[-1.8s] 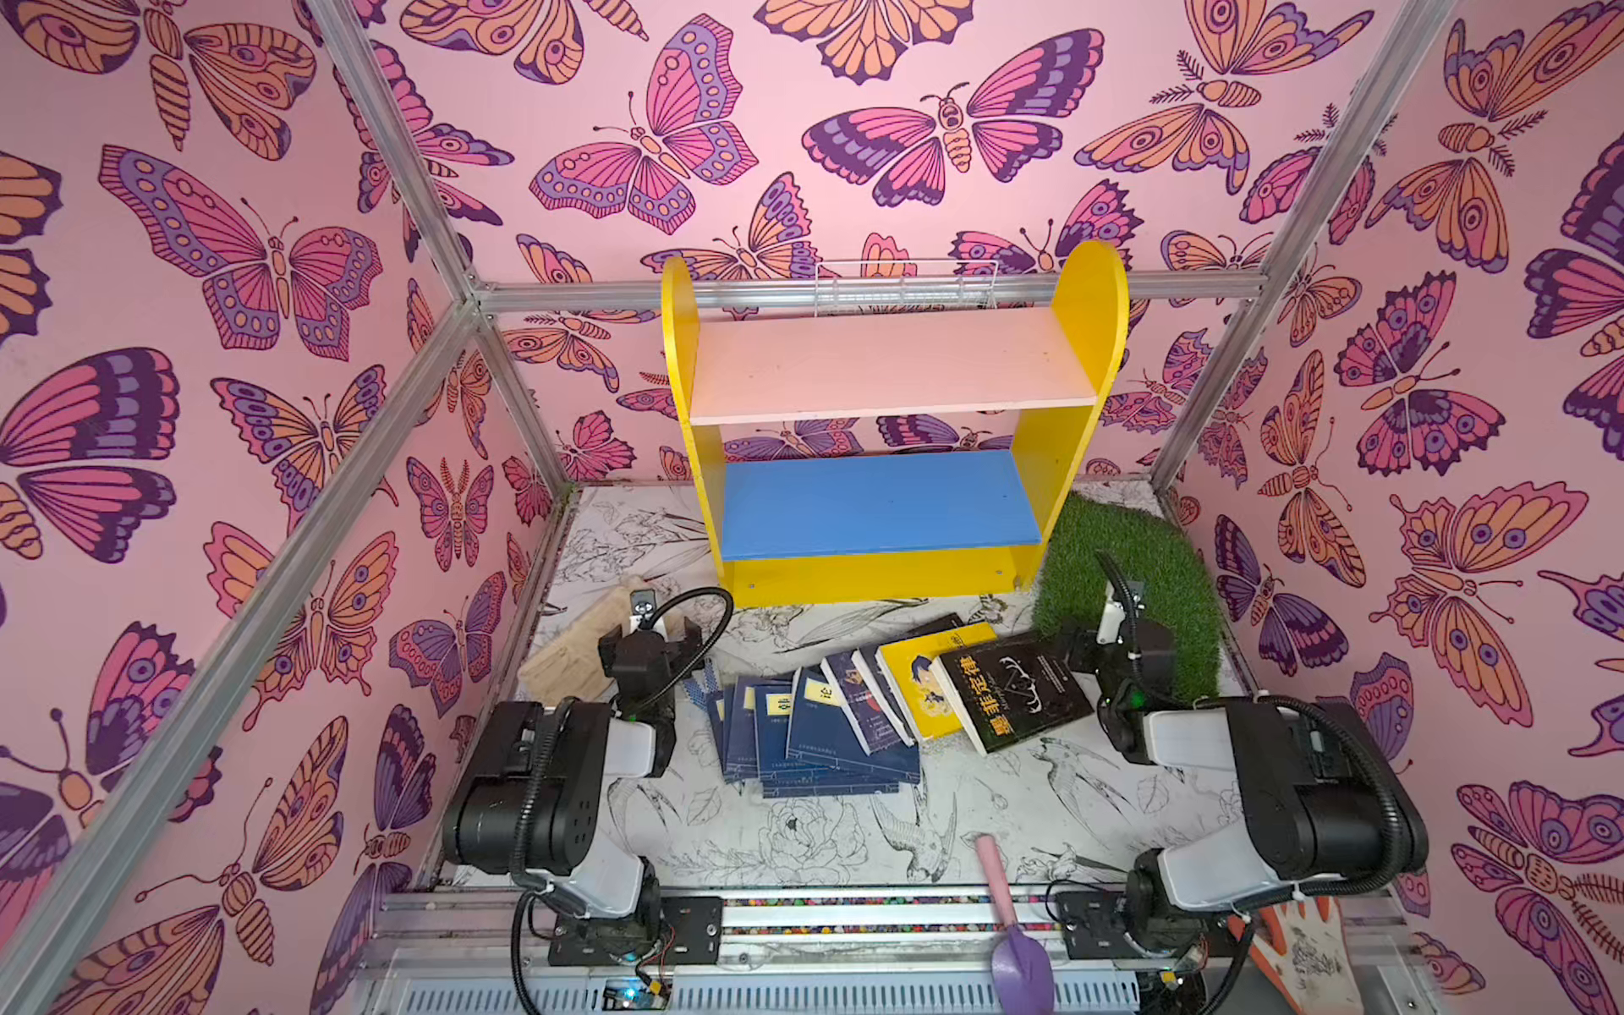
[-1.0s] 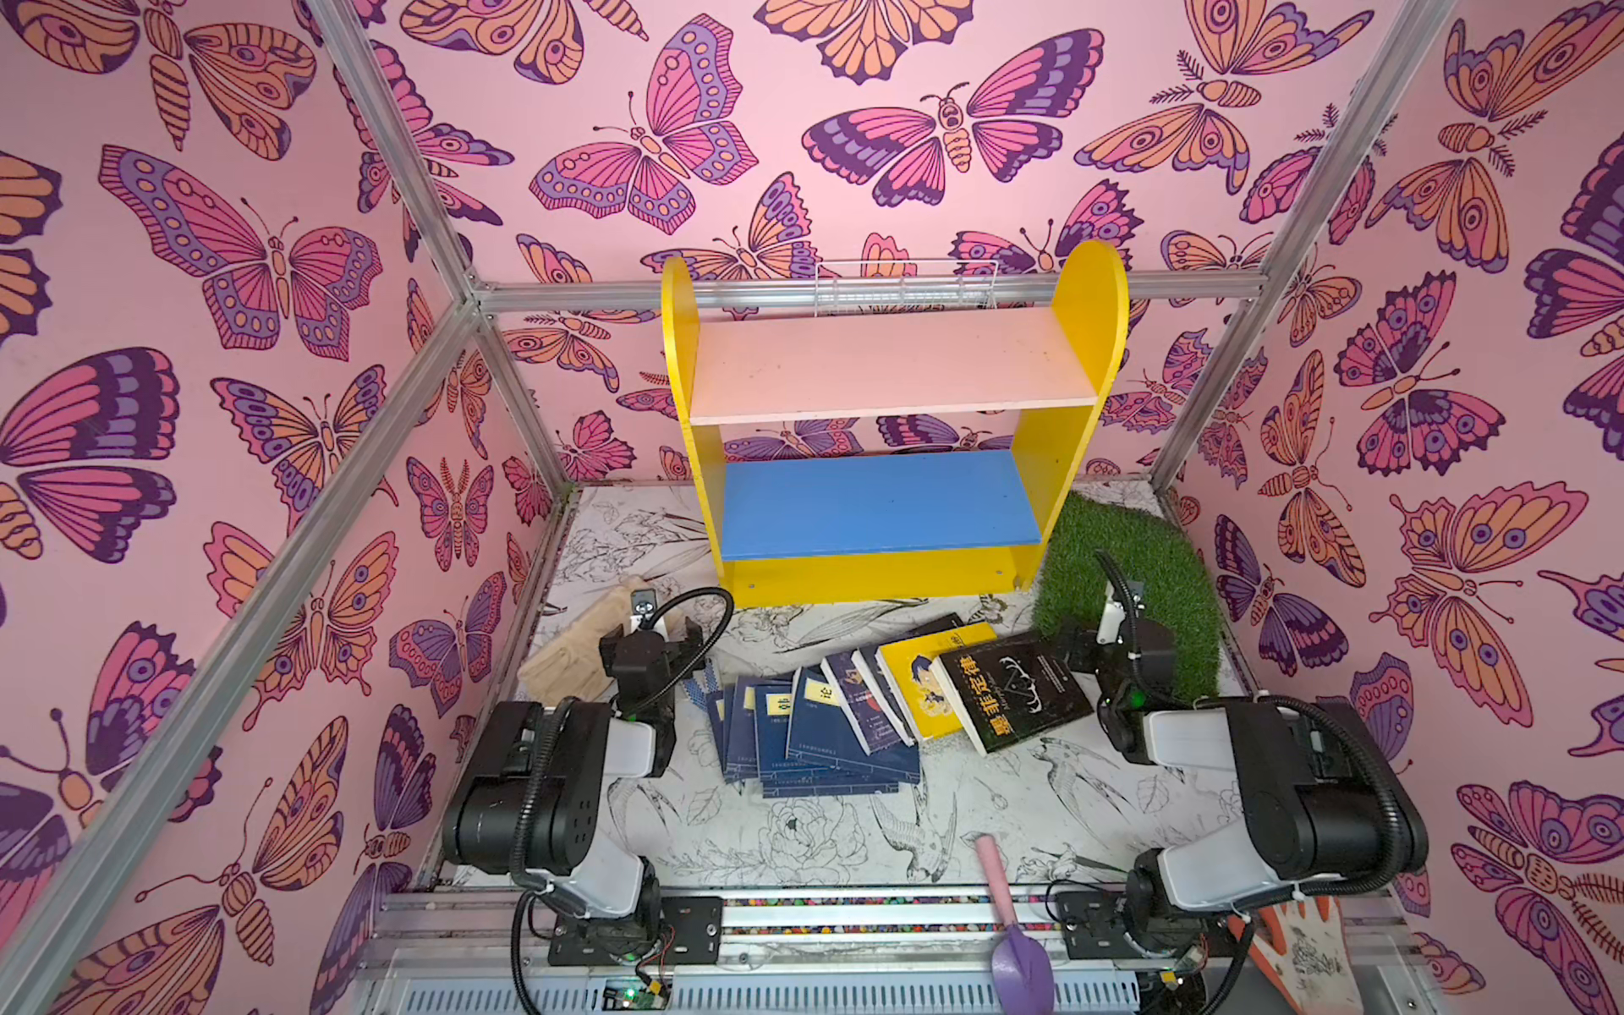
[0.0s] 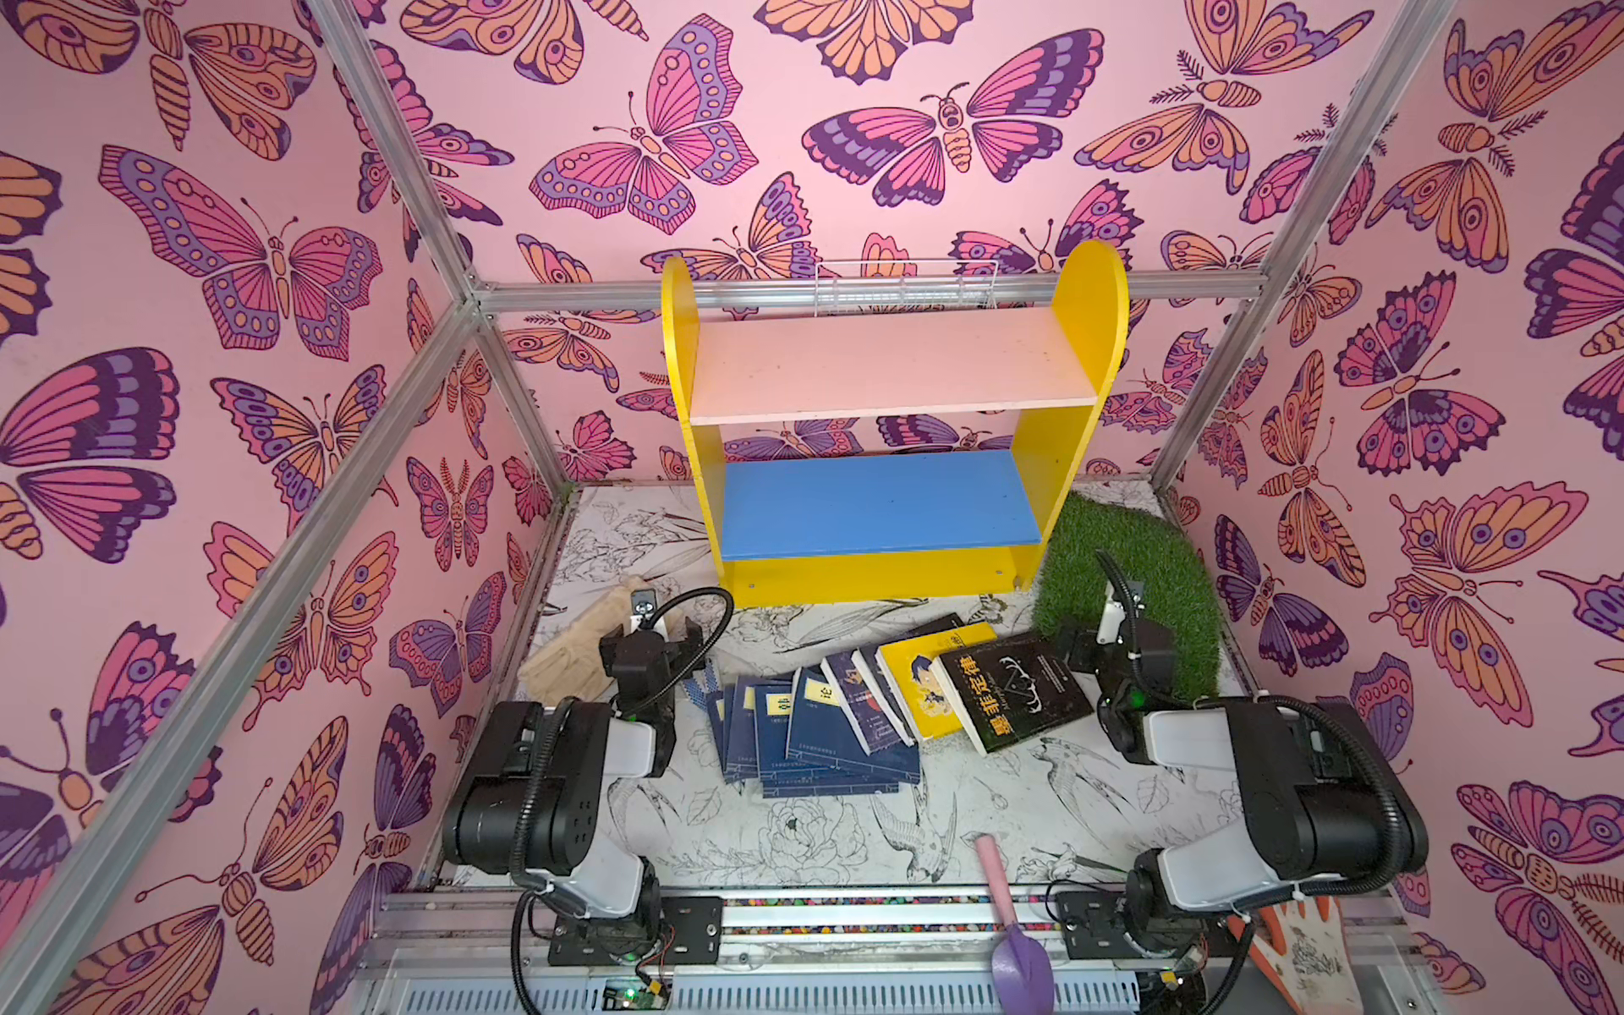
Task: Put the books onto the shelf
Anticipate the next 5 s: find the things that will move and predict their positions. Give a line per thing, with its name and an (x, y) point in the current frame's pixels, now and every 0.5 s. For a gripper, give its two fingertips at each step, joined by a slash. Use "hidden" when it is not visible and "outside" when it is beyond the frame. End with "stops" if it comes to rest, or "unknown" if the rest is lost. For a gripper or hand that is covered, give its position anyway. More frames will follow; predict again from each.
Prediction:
black book with orange title: (1012, 690) (1012, 690) (1012, 690) (1012, 690) (1012, 690) (1012, 690) (1012, 690) (1017, 681) (1000, 659) (947, 596) (938, 493)
robot's left gripper: (626, 627)/(687, 620) (626, 627)/(687, 620) (603, 617)/(670, 601) (690, 615)/(760, 610) (873, 609)/(936, 637) (937, 630)/(985, 656) (933, 651)/(973, 668) (933, 652)/(973, 667) (865, 633)/(917, 630) (757, 673)/(809, 646) (753, 686)/(805, 658)
robot's right gripper: (1061, 616)/(1124, 623) (1068, 616)/(1128, 623) (1085, 581)/(1132, 589) (1065, 632)/(1101, 657) (1048, 732)/(1072, 778) (1045, 722)/(1054, 769) (1038, 711)/(1043, 746) (1032, 698)/(1033, 707) (1038, 689)/(1040, 694) (973, 603)/(975, 606) (959, 499)/(961, 503)

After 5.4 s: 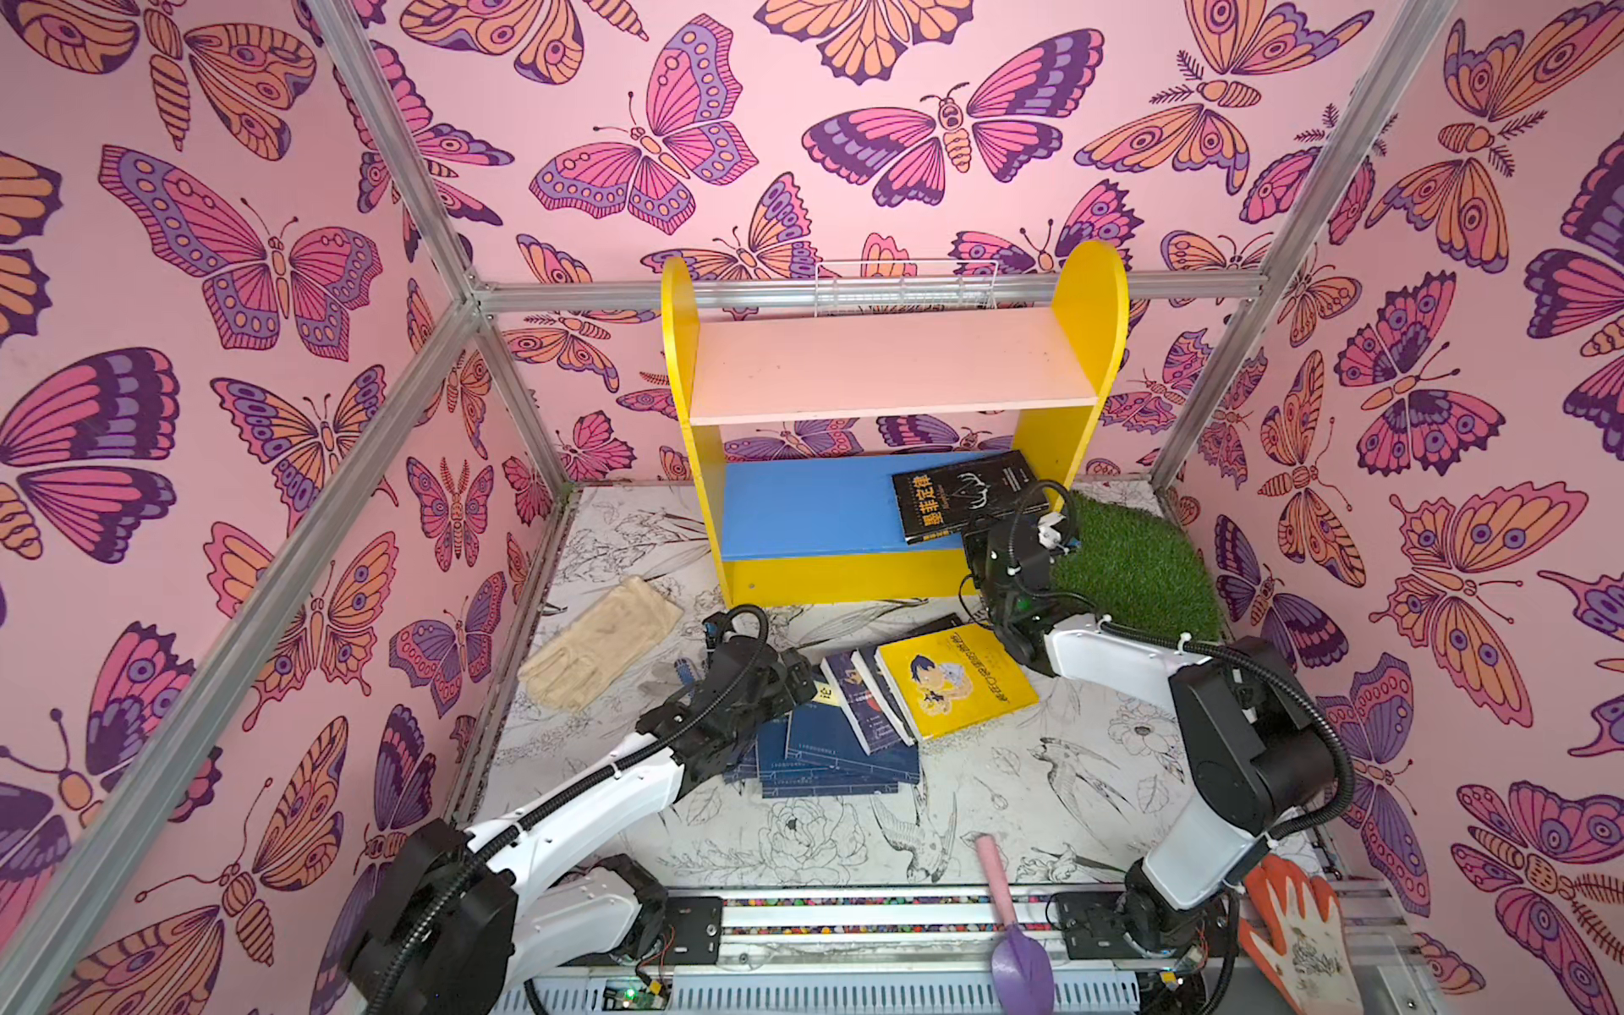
robot's left gripper: (754, 689)/(808, 663) (758, 689)/(812, 664) (760, 690)/(815, 666) (768, 689)/(824, 666) (754, 689)/(812, 667) (785, 662)/(847, 651) (879, 624)/(938, 629) (892, 645)/(938, 651) (893, 653)/(939, 659) stops
robot's right gripper: (978, 511)/(980, 517) (989, 514)/(991, 554) (982, 532)/(986, 539) (953, 556)/(953, 556) (961, 543)/(961, 543) (1000, 565)/(1015, 579) (984, 709)/(1007, 725) (981, 706)/(996, 726) (996, 680)/(1002, 690) (987, 686)/(993, 696) (991, 674)/(995, 681)

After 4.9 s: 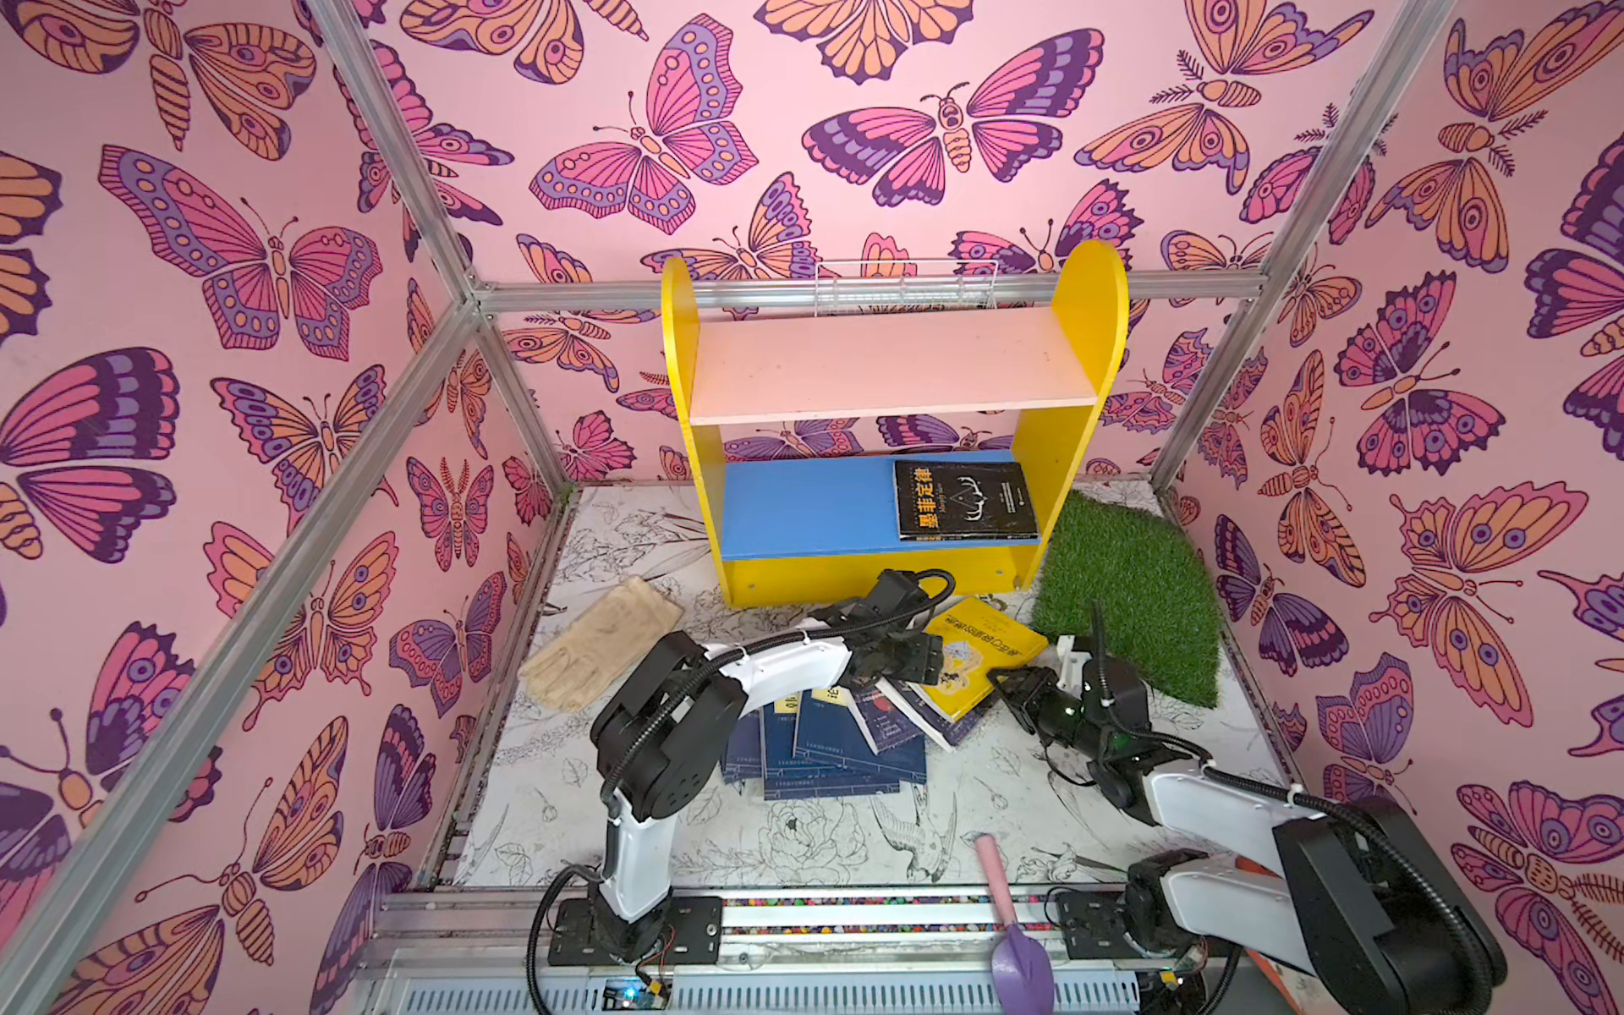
yellow book: (967, 660) (967, 650) (950, 597) (940, 520) (944, 469) (952, 481) (960, 491) stops
robot's left gripper: (902, 659)/(946, 666) (866, 643)/(920, 645) (772, 656)/(825, 634) (773, 672)/(825, 649) (770, 675)/(823, 654) stops
robot's right gripper: (989, 674)/(995, 684) (994, 670)/(996, 673) (997, 629)/(998, 631) (963, 494)/(964, 497) (955, 499)/(956, 502) (956, 505)/(957, 509) (963, 522)/(964, 526) (972, 513)/(971, 517) (970, 512)/(970, 538) (985, 504)/(991, 534) (964, 546)/(968, 553)

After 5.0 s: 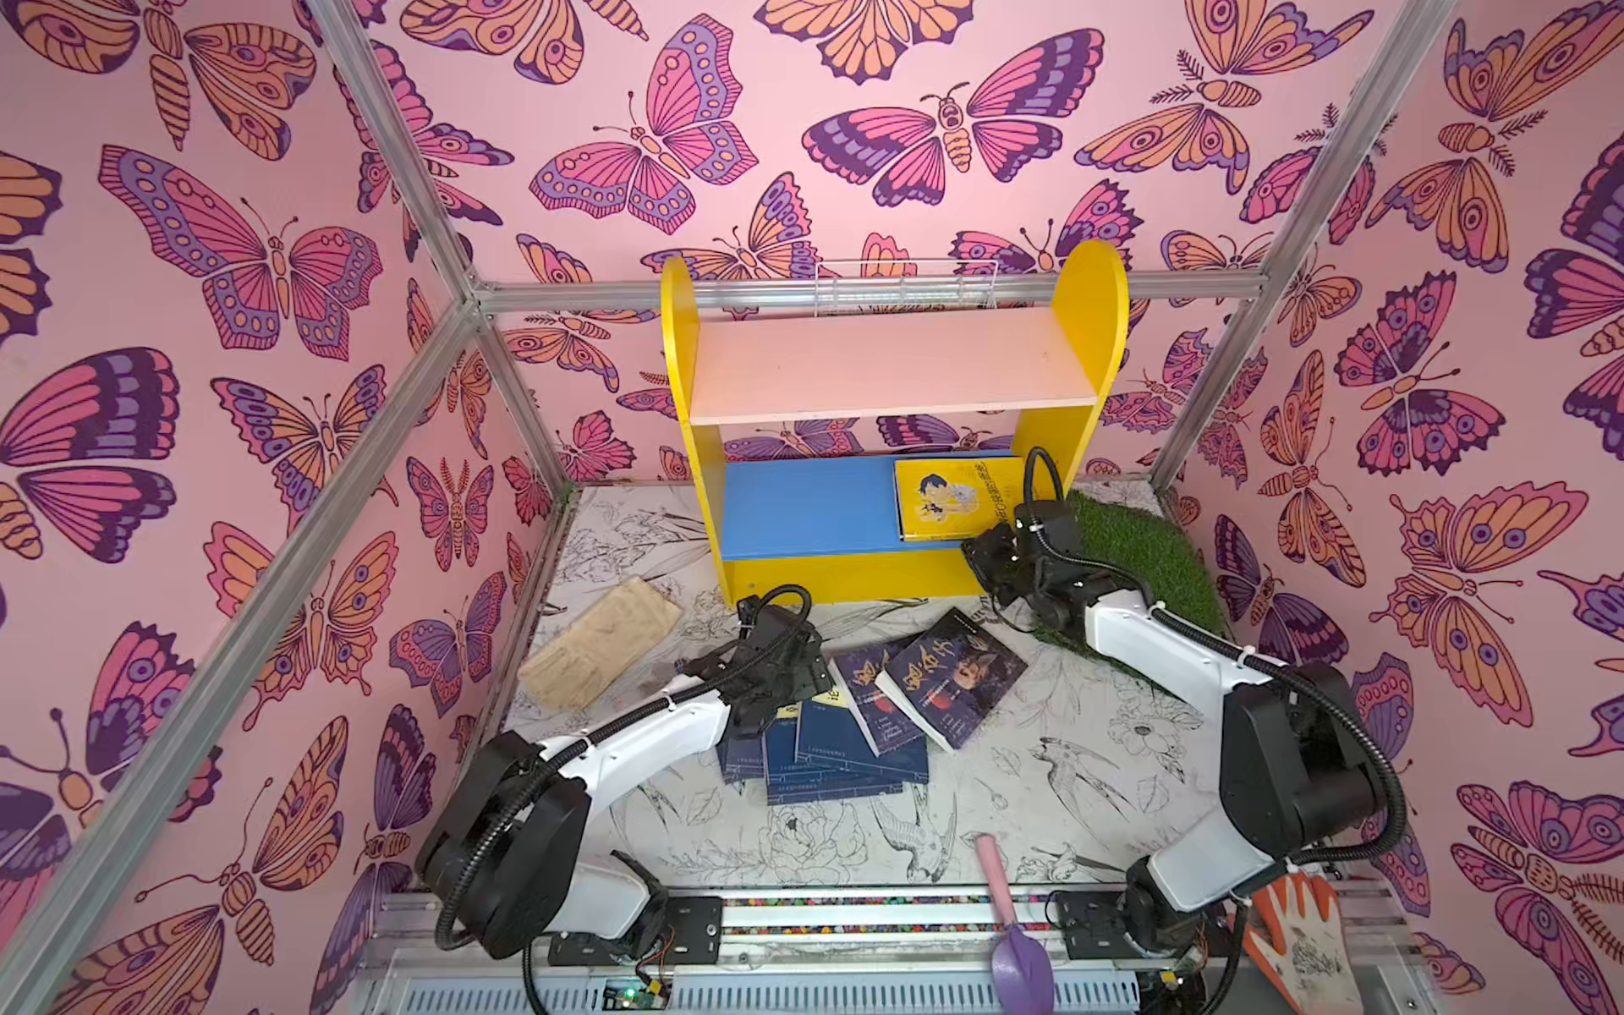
dark purple illustrated book: (952, 678) (952, 678) (952, 678) (952, 678) (952, 678) (952, 678) (952, 669) (947, 658) (959, 632) (982, 591) (981, 556)
robot's left gripper: (766, 685)/(821, 666) (764, 686)/(819, 667) (763, 688)/(818, 669) (767, 684)/(824, 668) (816, 634)/(876, 629) (876, 646)/(928, 649) (886, 660)/(929, 663) (889, 660)/(932, 664) (853, 645)/(904, 638) (882, 639)/(922, 622) (929, 629)/(956, 615)
robot's right gripper: (964, 545)/(969, 553) (956, 537)/(959, 542) (955, 531)/(958, 536) (958, 534)/(966, 543) (984, 671)/(1011, 684) (974, 718)/(994, 733) (971, 697)/(984, 710) (968, 684)/(975, 691) (974, 669)/(976, 671) (1007, 633)/(1008, 635) (989, 591)/(991, 593)

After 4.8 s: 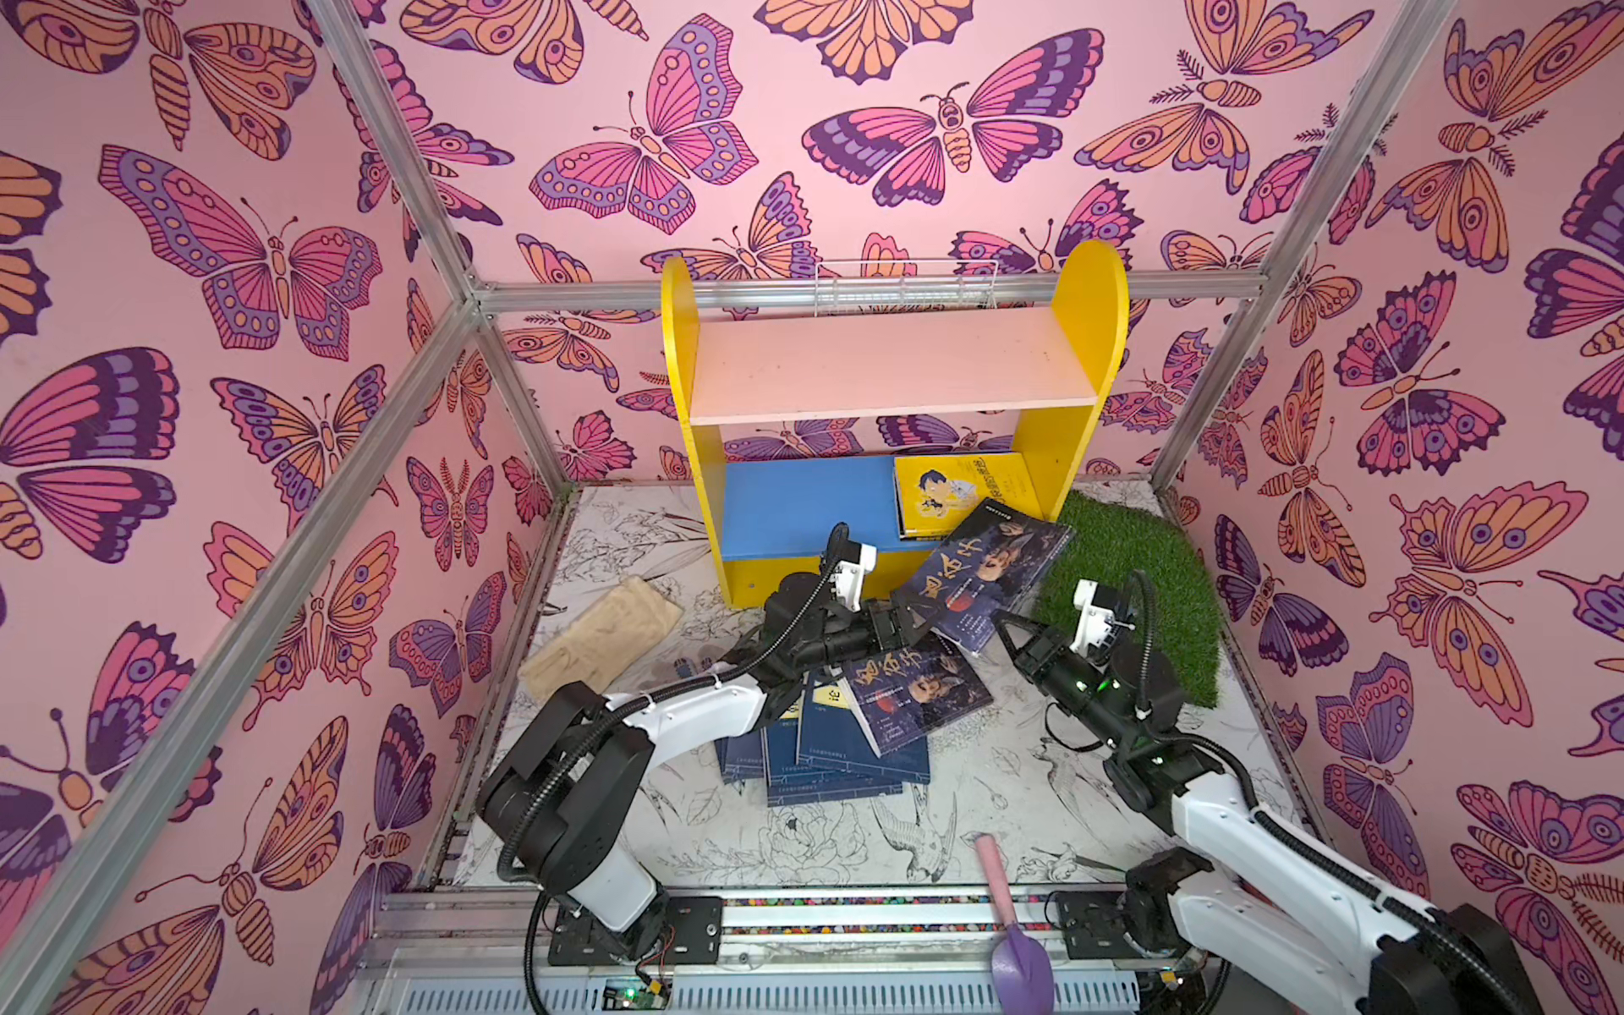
dark purple illustrated book: (982, 576) (979, 525) (939, 535) (946, 543) (931, 556) (931, 558) (931, 560) (908, 518) (936, 482) (958, 477) (964, 491)
robot's left gripper: (917, 624)/(949, 611) (929, 629)/(955, 616) (934, 611)/(952, 597) (913, 593)/(916, 592) (897, 606)/(900, 605) (904, 625)/(907, 624) (878, 622)/(897, 617) (813, 612)/(848, 599) (795, 632)/(834, 619) stops
robot's right gripper: (995, 613)/(996, 616) (985, 571)/(987, 573) (946, 579)/(947, 581) (959, 594)/(960, 595) (978, 599)/(991, 610) (977, 601)/(983, 608) (967, 598)/(968, 600) (934, 536)/(936, 538) (944, 500)/(945, 504) (966, 491)/(968, 495) (974, 491)/(982, 514)

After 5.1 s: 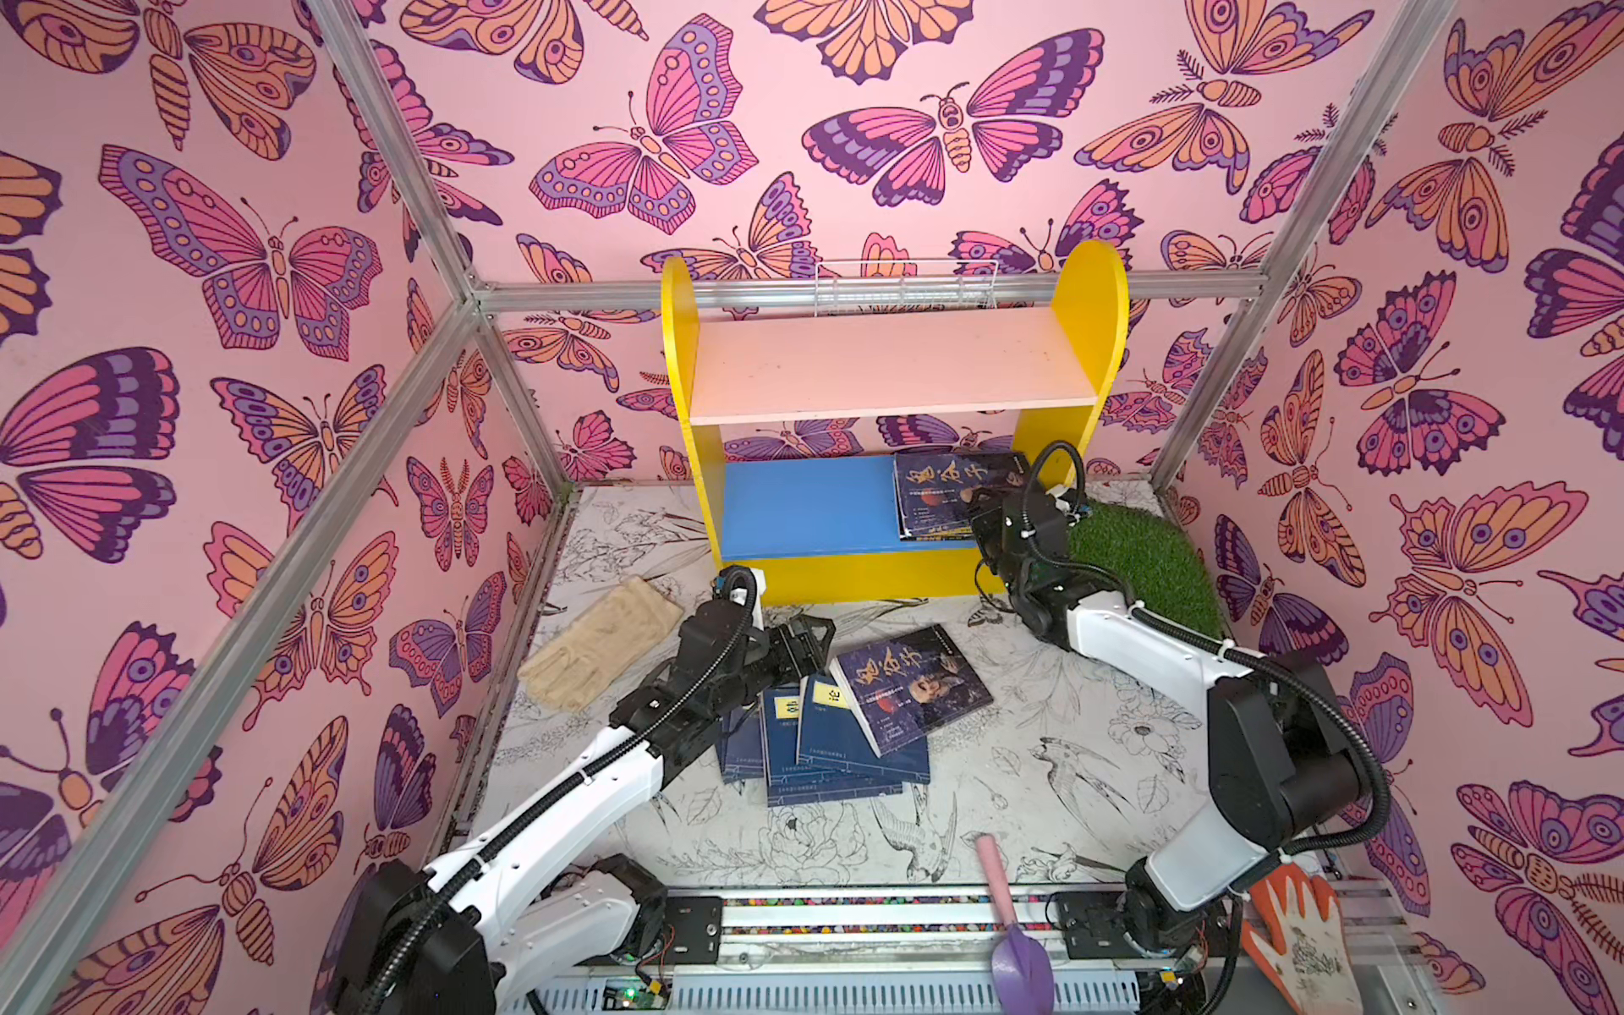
dark purple illustrated book: (911, 688) (911, 688) (911, 688) (911, 688) (911, 688) (911, 688) (911, 688) (911, 688) (914, 682) (928, 653) (948, 613)
blue book with yellow label: (865, 723) (865, 723) (865, 723) (865, 723) (865, 723) (865, 723) (865, 723) (865, 723) (874, 729) (889, 741) (904, 754)
robot's left gripper: (793, 638)/(833, 625) (793, 638)/(833, 625) (796, 636)/(836, 623) (797, 641)/(838, 626) (797, 642)/(837, 627) (796, 642)/(837, 627) (801, 652)/(844, 640) (835, 636)/(879, 630) (849, 663)/(882, 662) (847, 668)/(885, 668) (834, 621)/(880, 605)
robot's right gripper: (979, 490)/(989, 515) (985, 507)/(997, 535) (996, 511)/(1010, 534) (978, 555)/(978, 555) (968, 544)/(968, 544) (966, 535)/(966, 535) (969, 574)/(986, 588) (933, 722)/(956, 740) (923, 707)/(939, 724) (940, 672)/(942, 674) (969, 638)/(971, 639)

